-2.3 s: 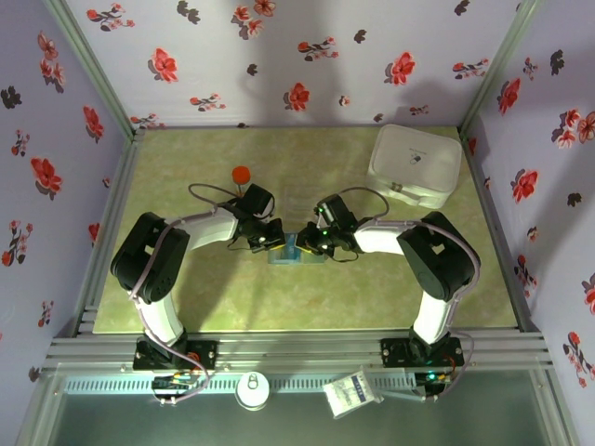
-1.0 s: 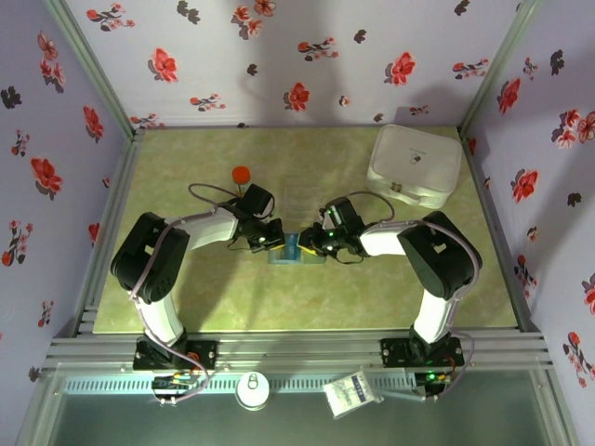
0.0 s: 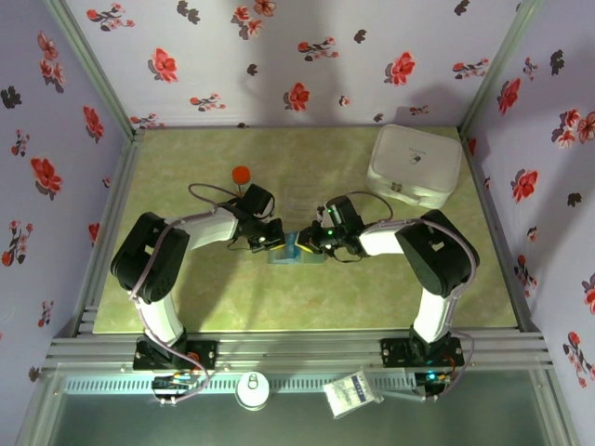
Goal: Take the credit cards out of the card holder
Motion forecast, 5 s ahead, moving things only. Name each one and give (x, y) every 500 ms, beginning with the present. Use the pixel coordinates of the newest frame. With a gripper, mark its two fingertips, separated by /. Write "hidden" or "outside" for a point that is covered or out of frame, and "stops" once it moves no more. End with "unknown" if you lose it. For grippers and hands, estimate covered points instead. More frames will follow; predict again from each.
blue credit card: (292, 246) (299, 246) (309, 242) (316, 227) (314, 210) (309, 204) (305, 205) (304, 215) stops
robot's left gripper: (283, 242)/(283, 242) (282, 242)/(282, 242) (282, 241)/(282, 241) (271, 232)/(272, 231) (258, 238)/(259, 237) (250, 241)/(252, 240) (245, 240)/(246, 239) (244, 239)/(245, 239) (245, 241)/(246, 240) (251, 238)/(253, 237) (262, 240)/(264, 239)
robot's right gripper: (296, 242)/(298, 243) (306, 242)/(307, 243) (312, 242)/(313, 242) (319, 222)/(320, 222) (313, 205)/(314, 204) (303, 195)/(303, 194) (303, 204)/(303, 204) (302, 214)/(302, 213) (301, 217)/(301, 212) (302, 205)/(304, 199) (304, 218)/(310, 216)

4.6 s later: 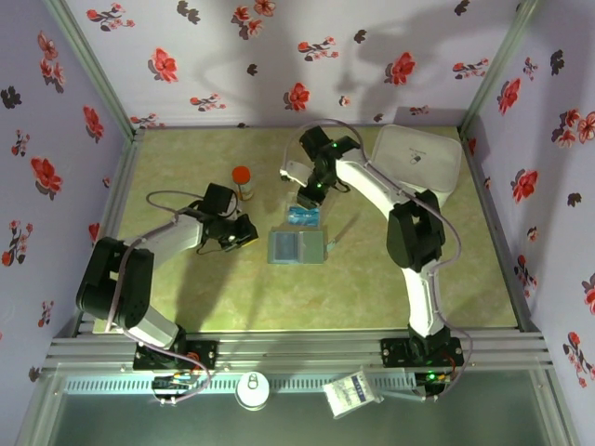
robot's left gripper: (254, 237)/(256, 236) (263, 240)/(264, 239) (263, 239)/(265, 238) (263, 239)/(265, 238) (264, 240)/(266, 239) (268, 242)/(268, 242) (270, 247)/(270, 247) stops
robot's right gripper: (302, 205)/(305, 199) (303, 223)/(311, 222) (296, 220)/(310, 221) (297, 217)/(311, 218) (294, 212)/(309, 214) (291, 222)/(304, 224) (282, 238)/(292, 241) (277, 237)/(286, 241) (280, 241)/(289, 244) (286, 242)/(294, 245) (288, 243)/(297, 245)

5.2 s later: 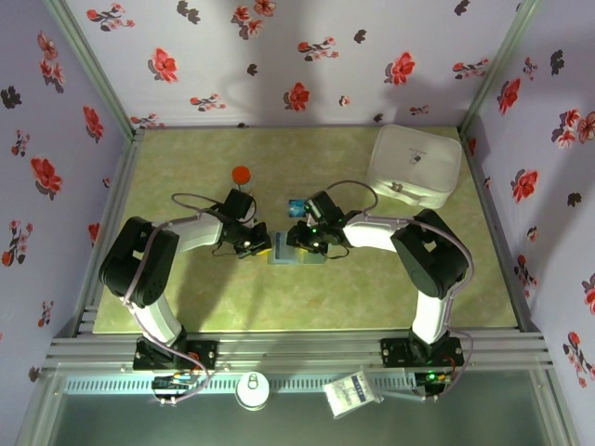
robot's left gripper: (270, 247)/(270, 247) (270, 246)/(270, 246) (272, 237)/(275, 235) (281, 242)/(286, 239) (281, 242)/(286, 239) (278, 243)/(284, 239) (278, 244)/(286, 239) (283, 240)/(289, 237) (294, 234)/(299, 232) (307, 239)/(311, 237) (310, 236)/(317, 233)
robot's right gripper: (289, 243)/(297, 245) (294, 243)/(300, 246) (294, 243)/(300, 246) (294, 244)/(301, 246) (296, 245)/(300, 246) (298, 245)/(299, 245) (300, 246)/(300, 246) (300, 246)/(301, 246) (307, 237)/(310, 238) (325, 234)/(329, 235) (330, 236)/(334, 237)

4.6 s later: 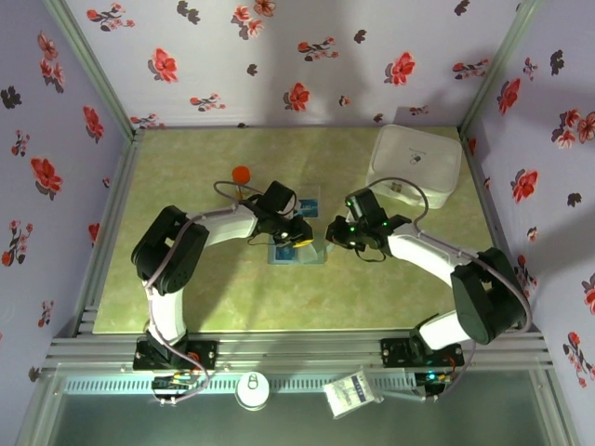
robot's left gripper: (309, 240)/(312, 238) (311, 234)/(318, 231) (297, 231)/(304, 228) (276, 240)/(280, 237) (277, 243)/(277, 242) (276, 243)/(276, 243) (275, 243)/(276, 243) (275, 244)/(276, 243) (275, 244)/(275, 244) (281, 240)/(281, 240) (281, 244)/(281, 244)
robot's right gripper: (328, 235)/(331, 236) (330, 236)/(334, 237) (324, 239)/(328, 240) (297, 237)/(302, 239) (292, 241)/(298, 243) (290, 241)/(294, 243) (289, 243)/(293, 245) (290, 243)/(296, 245) (292, 241)/(298, 242) (295, 242)/(301, 244) (296, 243)/(302, 245)

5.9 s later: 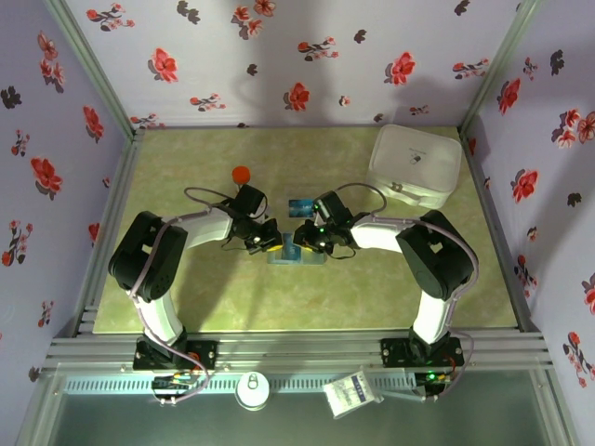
blue credit card: (291, 247) (291, 247) (293, 247) (292, 247) (292, 247) (292, 247) (293, 246) (306, 243) (314, 234) (316, 214) (317, 203)
robot's left gripper: (281, 244)/(281, 244) (281, 244)/(281, 244) (281, 244)/(281, 244) (281, 244)/(281, 244) (281, 244)/(281, 244) (281, 244)/(281, 244) (281, 244)/(281, 244) (281, 244)/(281, 244) (280, 234)/(280, 234) (263, 239)/(263, 239) (256, 245)/(257, 245)
robot's right gripper: (295, 242)/(301, 245) (295, 241)/(302, 244) (297, 242)/(303, 244) (297, 243)/(303, 246) (295, 243)/(300, 245) (296, 241)/(299, 243) (297, 239)/(298, 240) (311, 241)/(311, 241) (320, 227)/(321, 227) (319, 210)/(320, 210) (308, 195)/(308, 195)

